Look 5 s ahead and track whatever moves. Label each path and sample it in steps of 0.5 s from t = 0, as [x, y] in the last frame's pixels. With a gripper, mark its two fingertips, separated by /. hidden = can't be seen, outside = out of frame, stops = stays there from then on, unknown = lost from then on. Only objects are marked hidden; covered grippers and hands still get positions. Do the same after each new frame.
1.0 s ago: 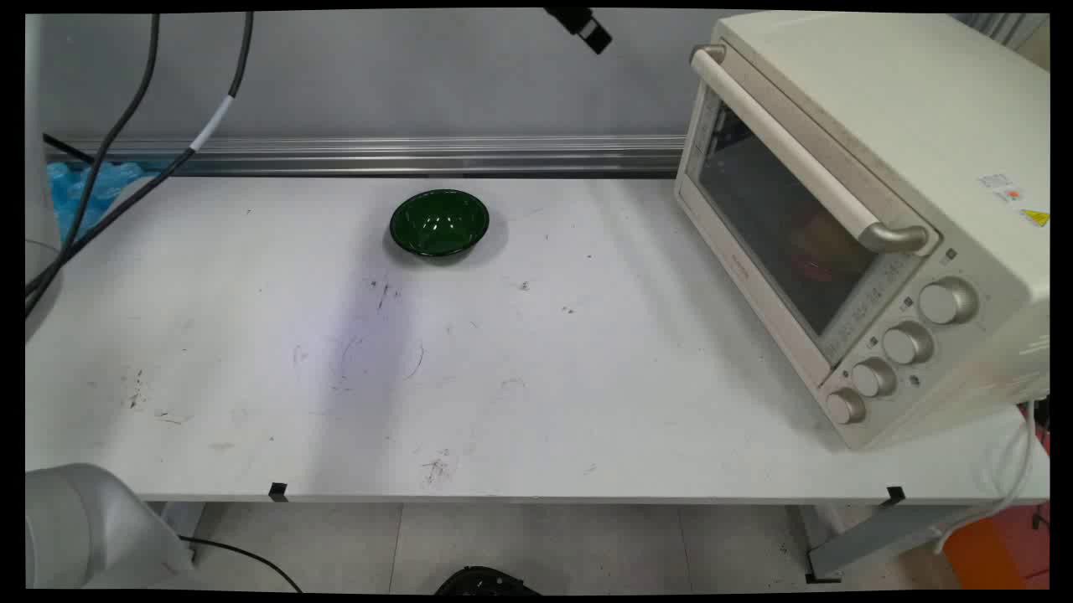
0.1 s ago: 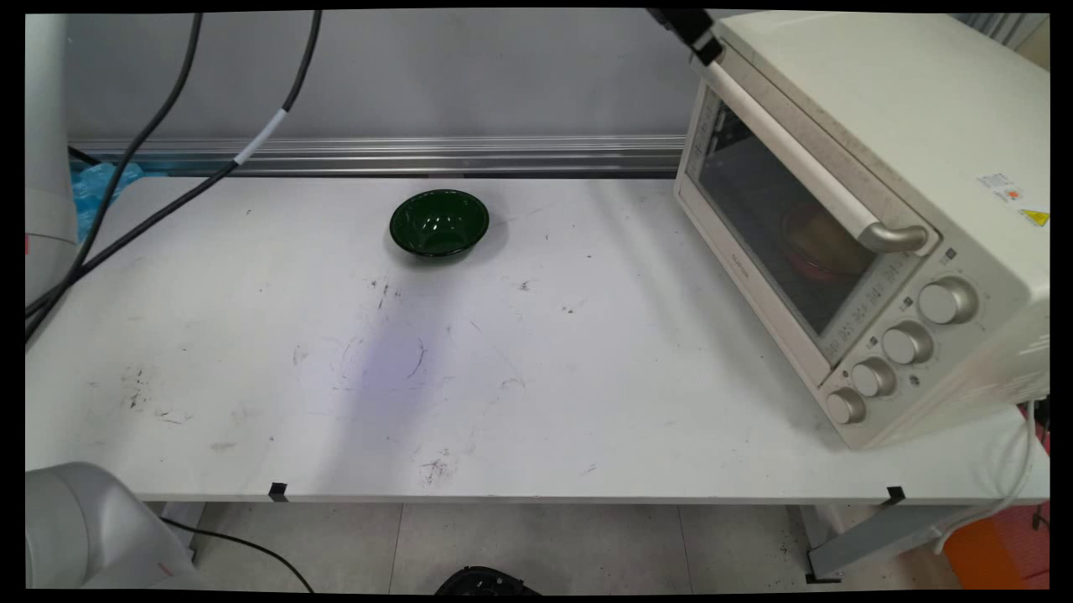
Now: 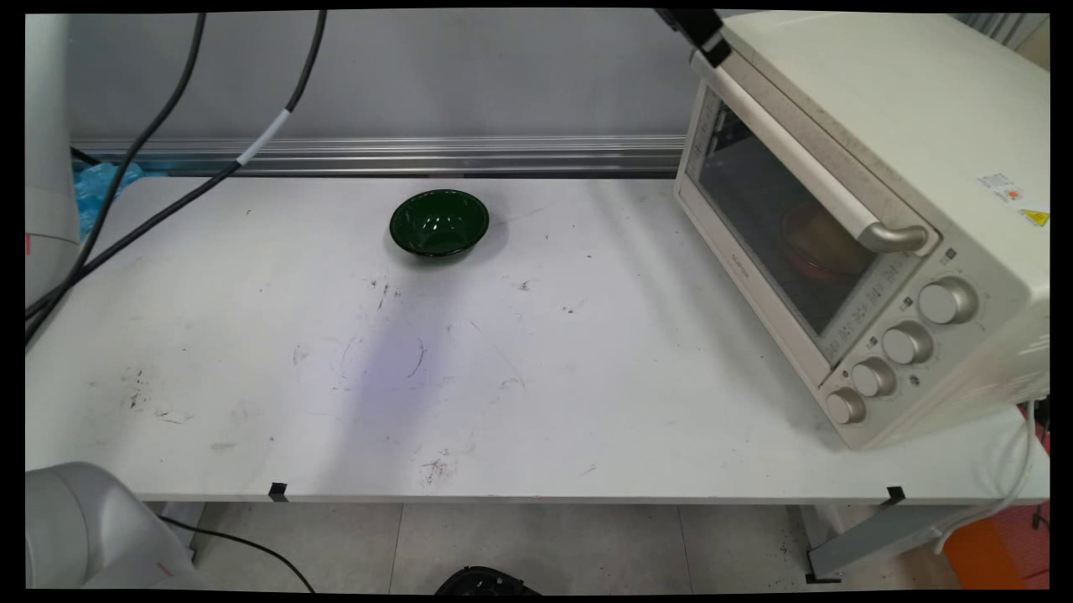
toaster oven door with handle: [785, 209] [785, 209] [785, 209] [785, 209] [785, 209] [785, 209] [782, 210] [770, 214] [758, 218] [744, 225] [731, 234]
black robot gripper: [723, 60]/[718, 55] [777, 83]/[770, 78] [815, 117]/[808, 112] [815, 133]/[808, 128] [824, 140]/[817, 134] [830, 155]/[823, 150] [822, 166]/[815, 161] [798, 179]/[791, 173] [772, 193]/[765, 187] [745, 209]/[738, 202] [717, 226]/[710, 219]

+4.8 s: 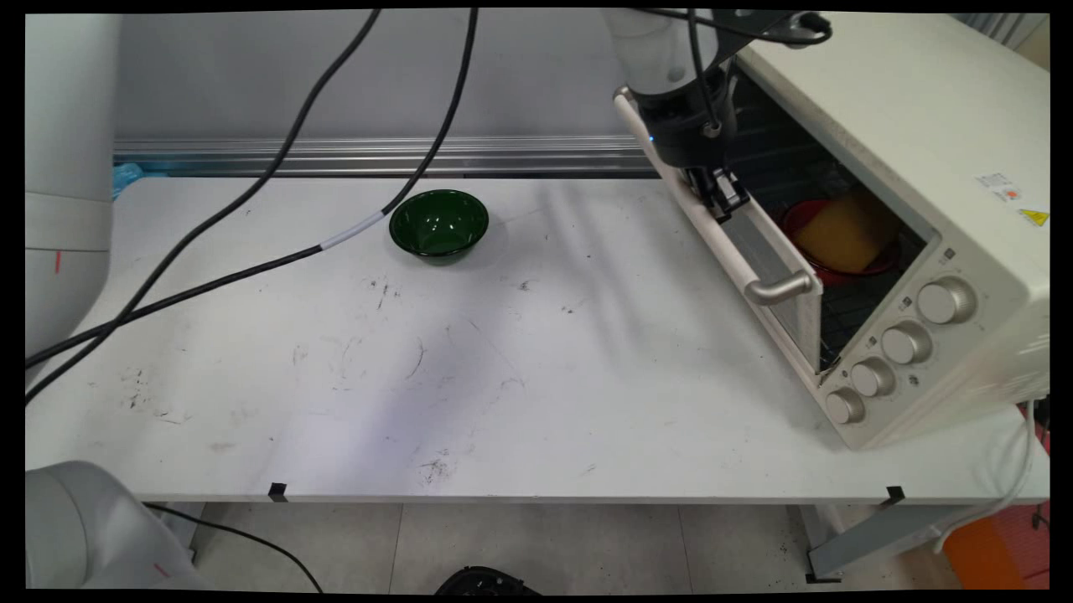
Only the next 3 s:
toaster oven door with handle: [736, 231] [724, 240] [714, 247] [707, 254] [699, 261] [693, 269] [689, 273]
black robot gripper: [728, 219]/[721, 213] [700, 235]/[694, 228] [677, 251]/[670, 244] [659, 266]/[653, 259] [642, 281]/[635, 274] [625, 293]/[618, 286] [615, 300]/[609, 293]

